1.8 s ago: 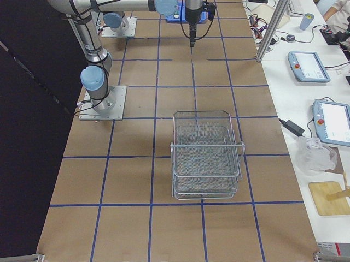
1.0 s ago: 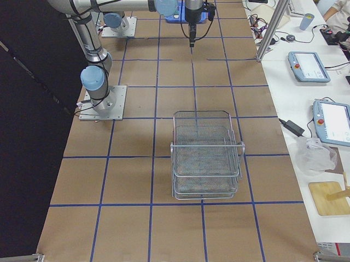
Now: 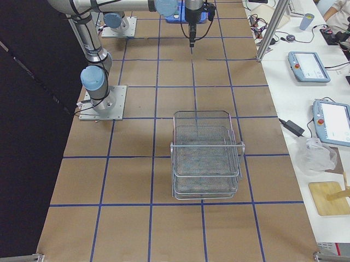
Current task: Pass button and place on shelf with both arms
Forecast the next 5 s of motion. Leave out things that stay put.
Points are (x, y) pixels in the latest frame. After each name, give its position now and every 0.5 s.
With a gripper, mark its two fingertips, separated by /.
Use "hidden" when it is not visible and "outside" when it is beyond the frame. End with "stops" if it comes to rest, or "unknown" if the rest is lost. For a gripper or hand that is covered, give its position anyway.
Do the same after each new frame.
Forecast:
robot's left gripper: outside outside outside outside outside outside (188, 1)/(198, 1) (188, 6)/(199, 5) (188, 9)/(198, 9) stops

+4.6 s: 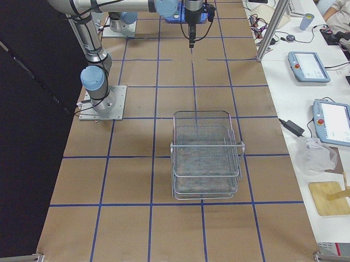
robot's left gripper: (187, 11)/(197, 11) (187, 12)/(197, 11) (188, 12)/(198, 11) (189, 13)/(196, 13) (189, 13)/(193, 13) (191, 8)/(196, 8) (196, 7)/(201, 7) (197, 15)/(202, 15) (195, 28)/(201, 28) (191, 33)/(197, 33) (187, 36)/(194, 36)
robot's right gripper: (191, 36)/(191, 48) (191, 36)/(191, 48) (191, 36)/(191, 48) (191, 36)/(191, 48) (191, 36)/(191, 47) (191, 37)/(191, 48) (191, 40)/(193, 51) (190, 40)/(192, 51) (183, 36)/(192, 46) (178, 38)/(193, 44) (181, 39)/(197, 42)

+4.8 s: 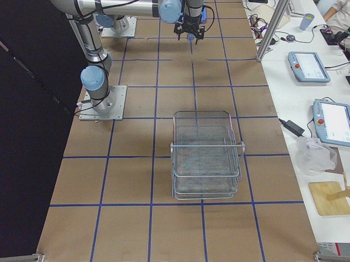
red and blue push button: (190, 37) (189, 37) (187, 37) (187, 37) (188, 36) (189, 36) (189, 36) (193, 65) (197, 98) (200, 126) (200, 126)
robot's left gripper: (188, 35)/(195, 35) (186, 37)/(193, 36) (185, 36)/(191, 36) (184, 35)/(191, 35) (184, 34)/(191, 34) (183, 32)/(193, 31) (182, 29)/(196, 27) (193, 23)/(207, 19) (194, 16)/(207, 14) (186, 5)/(197, 6) outside
robot's right gripper: (180, 40)/(196, 43) (180, 40)/(196, 42) (180, 40)/(196, 42) (181, 40)/(194, 41) (184, 40)/(193, 41) (185, 40)/(192, 41) (185, 41)/(192, 41) (192, 53)/(199, 54) (198, 96)/(206, 98) (196, 130)/(204, 132) (193, 129)/(205, 132)

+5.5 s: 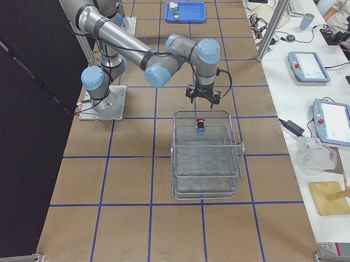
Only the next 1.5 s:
robot's right gripper: (193, 102)/(211, 107) (195, 57)/(210, 63) (192, 38)/(201, 47) (187, 38)/(190, 49)

